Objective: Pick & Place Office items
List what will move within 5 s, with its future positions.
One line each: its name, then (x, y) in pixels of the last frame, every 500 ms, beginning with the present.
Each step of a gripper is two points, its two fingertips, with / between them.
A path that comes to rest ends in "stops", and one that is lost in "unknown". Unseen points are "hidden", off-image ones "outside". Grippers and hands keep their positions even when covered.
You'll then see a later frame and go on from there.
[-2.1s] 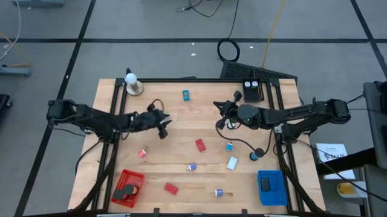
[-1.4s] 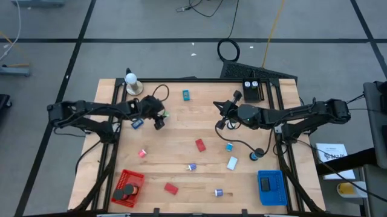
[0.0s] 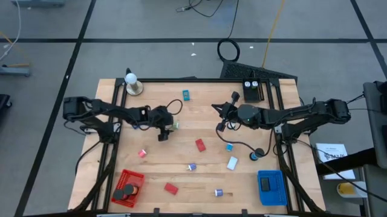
green thread spool: (175, 125) (175, 126) (178, 122) (182, 115) (183, 115) (184, 114) (186, 113) (188, 112) hidden hidden hidden
robot's left gripper: (173, 121)/(173, 131) (175, 123)/(175, 130) (179, 122)/(179, 127) (184, 112)/(185, 118) (184, 112)/(186, 117) (184, 112)/(186, 117) (184, 111)/(186, 117) (182, 109)/(185, 119) (182, 115)/(184, 121) (183, 115)/(184, 117) (181, 117)/(181, 117)
robot's right gripper: (212, 104)/(212, 104) (212, 104)/(212, 104) (211, 104)/(211, 104) (197, 110)/(200, 106) (184, 116)/(189, 111) (181, 116)/(184, 112) (181, 114)/(183, 112) (186, 113)/(188, 111) (218, 99)/(222, 96) (243, 86)/(248, 85) (249, 87)/(254, 86)

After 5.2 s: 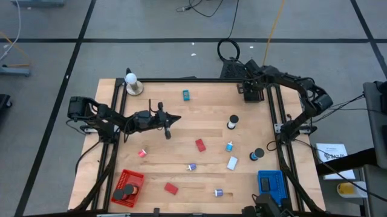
robot's right gripper: (247, 89)/(252, 88) (246, 91)/(251, 90) (247, 91)/(252, 90) (246, 92)/(251, 91) (244, 93)/(252, 91) (245, 89)/(254, 87) (256, 87)/(258, 86) (254, 89)/(254, 89) (253, 88)/(253, 88) (252, 89)/(252, 89) (249, 88)/(249, 88)

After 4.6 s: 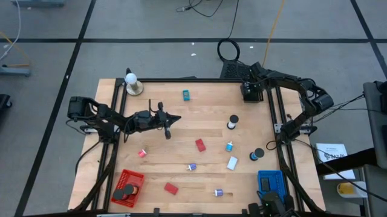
robot's right gripper: (252, 89)/(252, 89) (249, 88)/(249, 88) (254, 87)/(254, 87) (241, 105)/(241, 105) (225, 128)/(225, 128) (217, 138)/(217, 137) (214, 141)/(214, 137) (221, 155)/(218, 146) (235, 164)/(230, 154) (234, 164)/(229, 155) (231, 166)/(226, 156)

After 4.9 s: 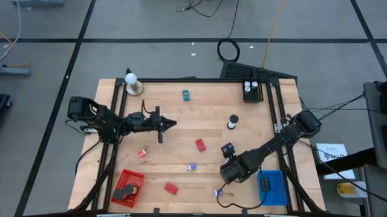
robot's right gripper: (232, 165)/(227, 156) (231, 166)/(226, 157) (230, 167)/(228, 161) (226, 173)/(229, 167) (239, 182)/(244, 179) (257, 189)/(263, 187) (267, 193)/(274, 191) (265, 186)/(272, 184) (263, 183)/(271, 181) (264, 185)/(273, 182) (275, 183)/(278, 183)

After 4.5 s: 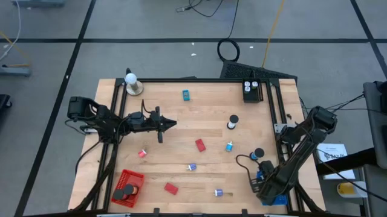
robot's left gripper: (177, 122)/(177, 123) (177, 122)/(177, 123) (177, 122)/(177, 123) (177, 122)/(177, 123) (177, 122)/(177, 123) (177, 121)/(177, 122) (179, 121)/(179, 122) (183, 133)/(183, 134) (178, 138)/(178, 139) (175, 137)/(175, 138) (175, 136)/(175, 136)
robot's right gripper: (264, 185)/(273, 182) (275, 183)/(278, 183) (271, 184)/(271, 184) (270, 187)/(270, 186) (273, 183)/(274, 183) (260, 173)/(260, 173) (238, 169)/(238, 169) (206, 155)/(206, 154) (197, 157)/(197, 153) (191, 168)/(190, 159) (194, 171)/(192, 162)

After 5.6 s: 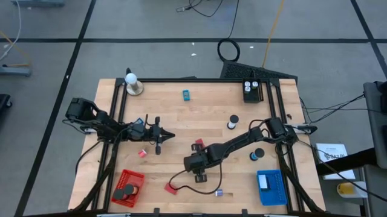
purple thread spool: hidden hidden hidden (186, 165) (181, 165) (181, 165) (181, 166) (182, 164) (185, 155) (188, 145) (190, 137)
robot's right gripper: (193, 164)/(193, 160) (191, 172)/(186, 162) (191, 168)/(187, 161) (188, 165)/(186, 160) (185, 162)/(185, 160) (187, 163)/(185, 155) (182, 170)/(177, 162) (183, 171)/(179, 164) (182, 166)/(180, 161) (181, 157)/(180, 152) (189, 138)/(190, 133)

